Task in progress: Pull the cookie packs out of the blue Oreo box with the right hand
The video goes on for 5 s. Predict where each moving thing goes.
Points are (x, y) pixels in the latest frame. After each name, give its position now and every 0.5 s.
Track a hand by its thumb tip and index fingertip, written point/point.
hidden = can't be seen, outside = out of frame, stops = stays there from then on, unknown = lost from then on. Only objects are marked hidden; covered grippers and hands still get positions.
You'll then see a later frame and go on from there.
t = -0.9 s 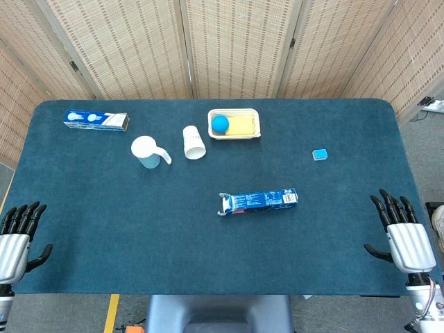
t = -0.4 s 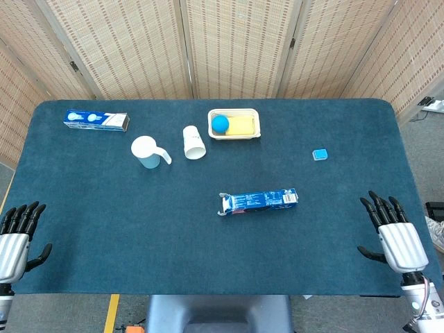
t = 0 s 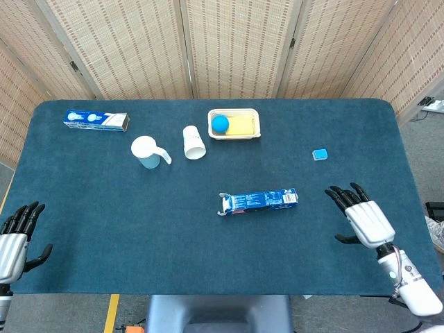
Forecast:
blue Oreo box: (259, 201) (259, 201) (259, 201) (259, 201) (261, 200) (273, 202) (292, 190) (314, 181) (331, 176) (319, 180) (286, 195)
left robot hand: (51, 245)/(44, 205) (50, 246)/(42, 205) (51, 246)/(43, 206) (53, 248)/(46, 207) (55, 251)/(50, 210) (58, 253)/(55, 212) (58, 249)/(55, 209) (59, 247)/(55, 207) stops
right robot hand: (336, 236)/(326, 191) (315, 214)/(306, 182) (300, 211)/(291, 182) (296, 208)/(289, 185) (297, 207)/(291, 187) (309, 206)/(302, 185) (324, 195)/(318, 174) (340, 188)/(335, 165) (355, 187)/(352, 162) (350, 192)/(349, 167) (322, 207)/(322, 184)

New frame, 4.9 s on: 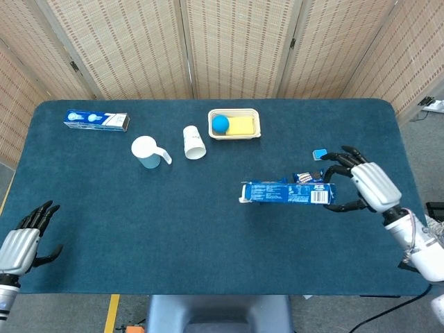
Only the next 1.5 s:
blue Oreo box: (289, 193) (276, 204) (273, 208) (273, 209)
left robot hand: (62, 246)/(59, 206) (59, 246)/(57, 206) (57, 247)/(55, 206) (53, 244)/(48, 204)
right robot hand: (325, 206)/(325, 182) (312, 213)/(310, 192) (331, 214)/(328, 172) (376, 234)/(385, 186)

